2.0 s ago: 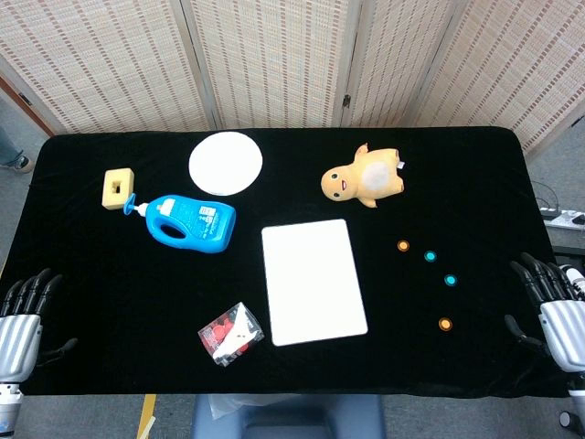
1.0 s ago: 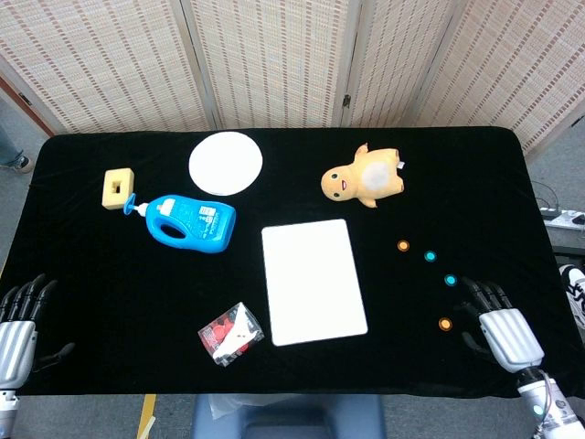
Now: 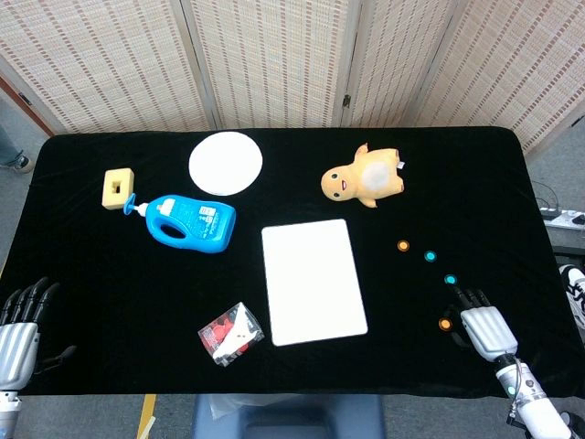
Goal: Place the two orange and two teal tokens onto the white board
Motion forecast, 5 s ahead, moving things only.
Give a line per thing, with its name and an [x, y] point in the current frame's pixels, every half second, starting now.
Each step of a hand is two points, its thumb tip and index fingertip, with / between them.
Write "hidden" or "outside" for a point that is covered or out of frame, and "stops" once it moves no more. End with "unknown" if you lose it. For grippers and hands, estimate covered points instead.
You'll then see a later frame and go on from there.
orange token: [445, 324] [445, 324] [440, 321] [427, 316] [356, 307] [316, 313] stops
left robot hand: [75, 348]/[58, 284] [74, 348]/[57, 285] [74, 349]/[57, 286] [73, 349]/[56, 286] [69, 352]/[49, 290] [63, 355]/[43, 293] [69, 352]/[50, 290] [72, 351]/[54, 289] [69, 353]/[51, 291] stops
right robot hand: [452, 333]/[445, 315] [449, 332]/[442, 316] [443, 329]/[437, 313] [431, 324]/[424, 307] [360, 315]/[348, 300] [322, 319]/[309, 307] [346, 298]/[323, 264] [400, 262]/[391, 235] [404, 254]/[401, 236] stops

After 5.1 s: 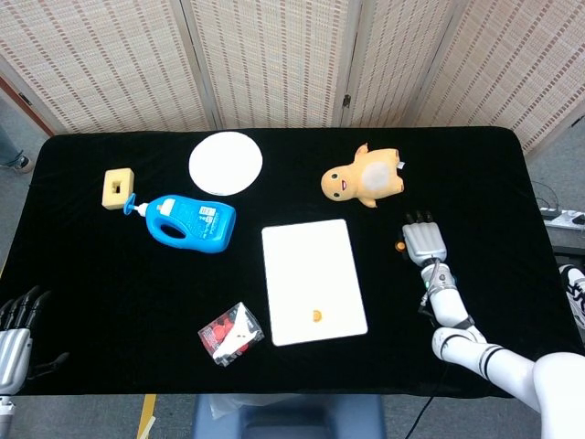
orange token: [400, 246] [386, 260] [355, 291] [336, 310] [335, 314] stops
right robot hand: [404, 253]/[399, 238] [391, 267]/[384, 253] [361, 297]/[350, 285] [343, 315]/[330, 304] [342, 318]/[325, 302] [365, 298]/[347, 275] [416, 266]/[407, 241] [434, 263]/[429, 243] [434, 263]/[429, 246] [431, 262]/[427, 247] [428, 262]/[424, 247]

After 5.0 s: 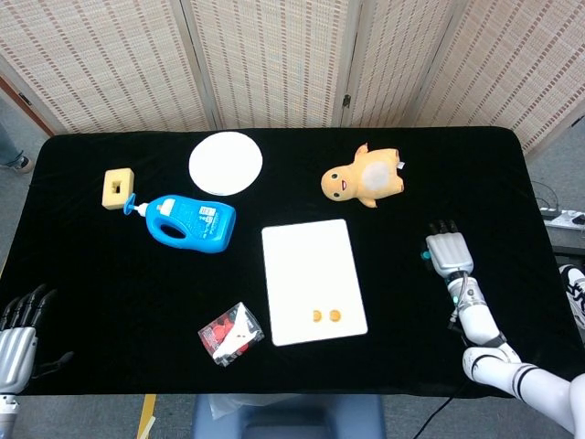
teal token: [426, 255] [363, 266] [319, 280] [310, 282] stops
teal token: [451, 280] [451, 280] [451, 280] [451, 280] [451, 280] [451, 280] [451, 280] [451, 280] [451, 280] [450, 281] [431, 277]
left robot hand: [73, 353]/[56, 291] [69, 354]/[52, 291] [67, 355]/[48, 292] [66, 356]/[47, 294] [69, 354]/[50, 292] [75, 350]/[59, 288] [79, 349]/[64, 286] [81, 348]/[67, 285] [79, 349]/[63, 286] stops
right robot hand: [428, 262]/[424, 247] [367, 273]/[357, 260] [323, 286]/[313, 274] [314, 286]/[300, 267] [346, 278]/[329, 253] [419, 280]/[412, 258] [451, 287]/[446, 266] [455, 288]/[452, 270] [452, 288]/[450, 272] [452, 288]/[449, 273] [433, 284]/[429, 269]

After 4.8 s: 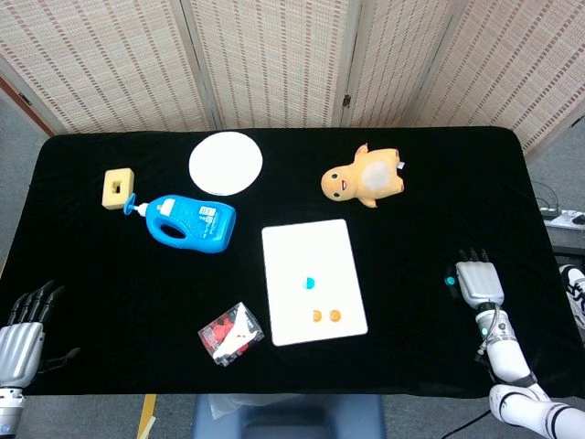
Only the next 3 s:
teal token: [450, 281] [403, 272] [335, 279] [325, 279] stops
left robot hand: [80, 349]/[64, 287] [76, 350]/[58, 288] [71, 355]/[53, 292] [70, 355]/[52, 293] [70, 355]/[52, 293] [71, 355]/[53, 294] [74, 350]/[57, 287]
right robot hand: [452, 288]/[449, 273] [406, 279]/[399, 264] [339, 285]/[331, 273] [330, 285]/[321, 273] [328, 286]/[319, 274] [327, 285]/[314, 263] [385, 261]/[371, 226]

